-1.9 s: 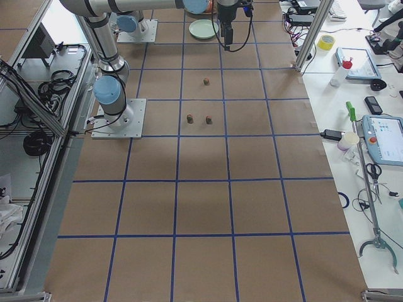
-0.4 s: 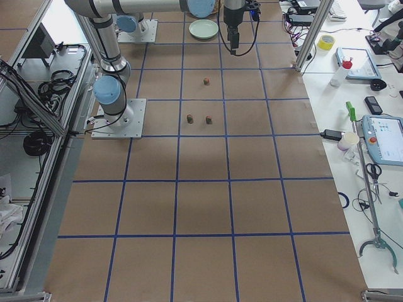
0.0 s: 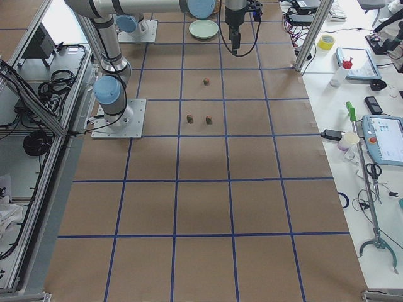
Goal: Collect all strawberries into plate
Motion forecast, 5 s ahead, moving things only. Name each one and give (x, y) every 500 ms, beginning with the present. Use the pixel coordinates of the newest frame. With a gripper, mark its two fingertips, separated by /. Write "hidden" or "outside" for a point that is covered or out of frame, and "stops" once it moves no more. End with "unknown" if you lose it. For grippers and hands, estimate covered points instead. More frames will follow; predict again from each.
small red strawberry: (206, 81) (206, 81) (206, 81) (206, 81) (206, 81) (206, 81) (206, 81) (206, 80) (208, 76) (209, 71) (206, 62)
robot's right gripper: (232, 41)/(234, 54) (231, 39)/(233, 53) (226, 45)/(229, 59) (221, 53)/(222, 64) (215, 60)/(216, 71) (210, 68)/(210, 78) (207, 73)/(208, 83) (206, 76)/(207, 85) (205, 79)/(206, 84) (209, 71)/(209, 75) (204, 56)/(203, 60)

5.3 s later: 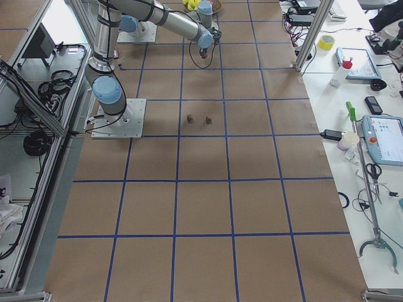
small red strawberry: (208, 120) (208, 120) (208, 120) (208, 120) (208, 120) (208, 120) (208, 120) (210, 119) (212, 117) (214, 105) (216, 82)
robot's right gripper: (205, 55)/(204, 58) (207, 51)/(204, 57) (214, 48)/(210, 58) (214, 68)/(211, 80) (213, 96)/(211, 108) (211, 108)/(209, 121) (212, 109)/(211, 122) (207, 113)/(207, 124) (207, 117)/(207, 122) (214, 108)/(213, 111) (215, 86)/(215, 88)

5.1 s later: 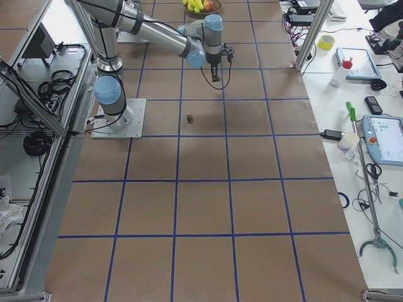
small red strawberry: (217, 79) (204, 59) stops
robot's right gripper: (214, 80)/(214, 82) (203, 58)/(203, 60) (200, 57)/(200, 60) (204, 50)/(203, 59) (209, 75)/(207, 86) (203, 99)/(201, 111) (194, 110)/(193, 123) (192, 109)/(191, 122) (191, 110)/(189, 123) (191, 114)/(190, 123) (191, 117)/(191, 122)

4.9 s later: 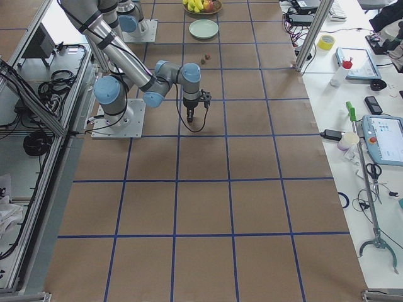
small red strawberry: (190, 118) (197, 112) (203, 95) (208, 72) (212, 52) (207, 51) (202, 51) stops
robot's left gripper: outside/(215, 3) outside/(215, 3) outside/(215, 3) outside/(215, 3) outside/(215, 3) outside/(215, 3) outside/(215, 3) outside/(215, 5) outside/(216, 4) (212, 4)/(214, 12) (208, 22)/(209, 28)
robot's right gripper: (191, 117)/(190, 122) (197, 113)/(196, 119) (212, 85)/(212, 90) (217, 55)/(216, 59) (214, 51)/(212, 55) (210, 47)/(207, 50) (204, 48)/(202, 51) (205, 46)/(199, 53) (209, 46)/(204, 55) (218, 50)/(216, 62) (226, 27)/(227, 41)

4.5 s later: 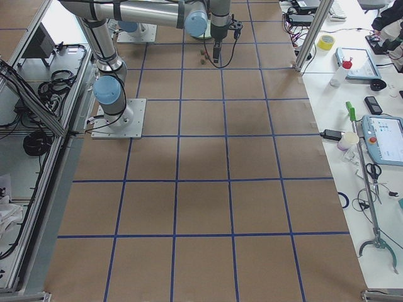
robot's left gripper: (212, 5)/(214, 12) (208, 23)/(208, 29) (206, 37)/(205, 42) (204, 45)/(202, 51) (203, 49)/(202, 53) (203, 51)/(202, 55) (207, 48)/(207, 50) (215, 28)/(215, 31) (211, 20)/(211, 23) (207, 21)/(208, 24) (213, 15)/(214, 22)
robot's right gripper: (219, 50)/(217, 62) (226, 26)/(227, 40) (218, 25)/(220, 38) (214, 28)/(216, 41) (215, 29)/(217, 41) (216, 29)/(218, 42) (218, 30)/(220, 43) stops

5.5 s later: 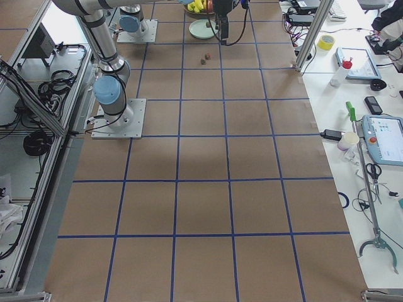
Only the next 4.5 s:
small red strawberry: (207, 57) (207, 57) (207, 57) (207, 57) (207, 57) (209, 54) (213, 50) hidden hidden (211, 28)
robot's left gripper: (217, 22)/(217, 30) (215, 35)/(217, 41) (210, 42)/(214, 49) (207, 48)/(211, 55) (205, 51)/(209, 58) (207, 55)/(209, 59) (214, 45)/(216, 48) (213, 25)/(214, 28) (209, 21)/(209, 25) (211, 19)/(212, 26)

